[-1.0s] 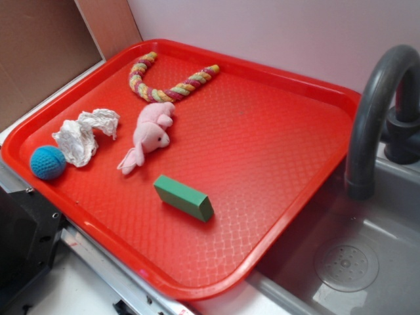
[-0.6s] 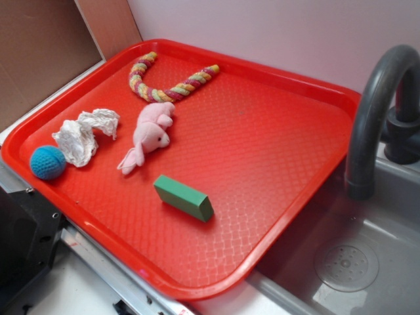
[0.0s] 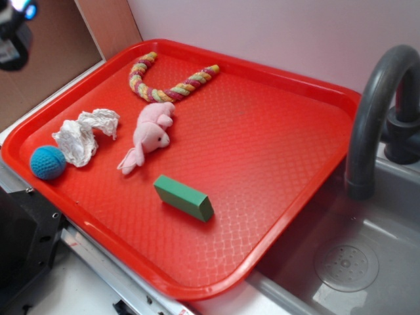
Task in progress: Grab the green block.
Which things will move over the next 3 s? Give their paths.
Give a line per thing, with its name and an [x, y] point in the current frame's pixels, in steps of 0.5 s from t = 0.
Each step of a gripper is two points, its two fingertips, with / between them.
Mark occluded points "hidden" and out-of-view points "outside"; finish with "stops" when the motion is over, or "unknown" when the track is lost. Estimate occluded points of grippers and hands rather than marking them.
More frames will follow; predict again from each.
green block: [184, 198] [184, 198] [184, 198] [184, 198] [184, 198] [184, 193] [174, 140]
robot's right gripper: [54, 22]/[48, 55] [135, 65]/[100, 104] [171, 109]/[131, 151] [189, 158]/[156, 204] [197, 185]/[169, 230] [199, 196]/[182, 222] [185, 148]/[178, 170]

